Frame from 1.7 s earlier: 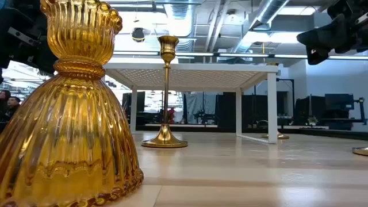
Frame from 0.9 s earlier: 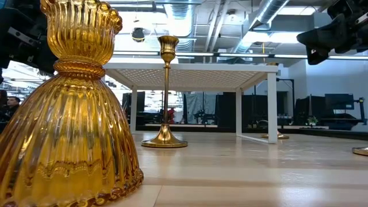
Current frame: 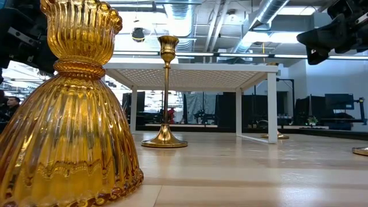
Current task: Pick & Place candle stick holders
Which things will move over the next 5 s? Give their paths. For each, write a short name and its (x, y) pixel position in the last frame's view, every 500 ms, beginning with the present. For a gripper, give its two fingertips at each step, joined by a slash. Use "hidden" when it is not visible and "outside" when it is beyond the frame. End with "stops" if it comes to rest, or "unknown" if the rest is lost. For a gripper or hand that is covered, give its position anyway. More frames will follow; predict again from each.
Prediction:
left gripper: (78, 60)/(66, 72) (78, 60)/(66, 72) (78, 60)/(66, 72) (78, 60)/(66, 72) (79, 59)/(68, 71) (80, 58)/(68, 70) (80, 58)/(69, 70) (81, 57)/(69, 69) (81, 57)/(69, 69) (81, 56)/(69, 68) (82, 46)/(70, 59)

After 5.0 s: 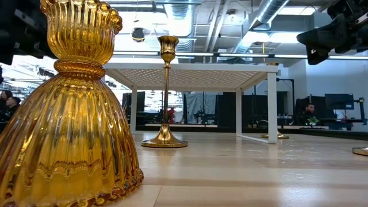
left gripper: (82, 46)/(70, 59) (83, 40)/(71, 54) (83, 37)/(72, 51) (83, 37)/(72, 51) (85, 36)/(74, 51) (89, 35)/(78, 51) (97, 24)/(86, 44) (102, 19)/(107, 42) (108, 13)/(128, 40) (108, 8)/(140, 36) (92, 19)/(123, 41)
right gripper: (297, 38)/(311, 64) (297, 38)/(311, 64) (295, 45)/(312, 68) (289, 64)/(305, 75) (285, 77)/(289, 79) (285, 78)/(288, 79) (284, 75)/(287, 78) stops

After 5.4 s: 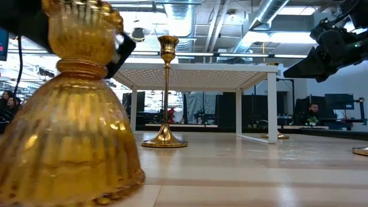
amber ribbed glass candle holder: (73, 106) (82, 107) (161, 110) (244, 114) (250, 114) stops
left gripper: (86, 49)/(118, 68) (97, 61)/(124, 79) (162, 75)/(150, 93) (231, 88)/(176, 107) (202, 59)/(160, 85) (171, 31)/(143, 63) (170, 28)/(144, 59) stops
right gripper: (283, 74)/(286, 76) (283, 74)/(286, 76) (283, 74)/(286, 76) (283, 74)/(286, 76) (288, 61)/(303, 68) (294, 49)/(320, 62) (301, 44)/(328, 66) (306, 36)/(329, 61) (324, 42)/(342, 61) (345, 54)/(360, 63) (352, 62)/(367, 68)

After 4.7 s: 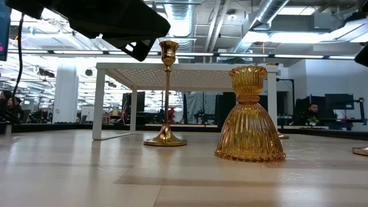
brass candlestick holder: (367, 89) (367, 89) (367, 84) (363, 54) (335, 1) (253, 9) (232, 28) (227, 35) stops
left gripper: (169, 28)/(144, 59) (169, 28)/(144, 59) (169, 28)/(144, 59) (170, 28)/(144, 59) (166, 24)/(142, 58) (150, 8)/(137, 51) (148, 10)/(135, 52) stops
right gripper: (355, 59)/(367, 64) (348, 65)/(367, 71) (341, 66)/(367, 75) (332, 46)/(365, 52) (309, 5)/(339, 0) (248, 6)/(254, 6) (227, 34)/(231, 36) (222, 47)/(227, 48) (225, 42)/(228, 47) (244, 34)/(246, 35) (272, 42)/(275, 35)

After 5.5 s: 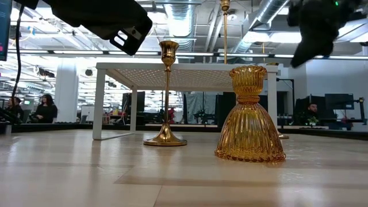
brass candlestick holder: (274, 101) (274, 101) (274, 101) (274, 101) (274, 101) (276, 93) (277, 67) (269, 32) (250, 26) (241, 30) (239, 34)
left gripper: (147, 14)/(134, 53) (148, 23)/(133, 55) (150, 27)/(132, 56) stops
right gripper: (291, 63)/(294, 66) (286, 84)/(290, 87) (273, 88)/(281, 92) (264, 86)/(274, 91) (264, 88)/(271, 92) (268, 81)/(272, 84) (270, 55)/(274, 57) (261, 23)/(264, 25) (242, 16)/(245, 19) (232, 20)/(236, 23) (229, 25)/(233, 28)

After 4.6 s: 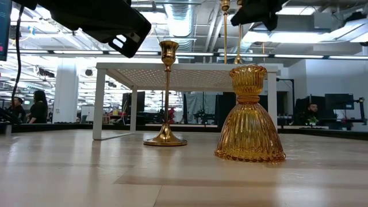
left gripper: (149, 28)/(132, 56) (149, 28)/(132, 56) (149, 28)/(132, 56) (149, 28)/(131, 57) (152, 55)/(142, 61) (149, 85)/(144, 87) (159, 81)/(152, 86) (159, 39)/(152, 42) (156, 15)/(150, 18) (159, 15)/(154, 17) (165, 28)/(161, 30)
right gripper: (231, 21)/(234, 24) (229, 26)/(233, 29) (228, 29)/(232, 34) (243, 17)/(246, 24) (253, 9)/(255, 6) (256, 10)/(258, 5) (257, 13)/(259, 8) (261, 19)/(264, 15) (267, 22)/(270, 19) stops

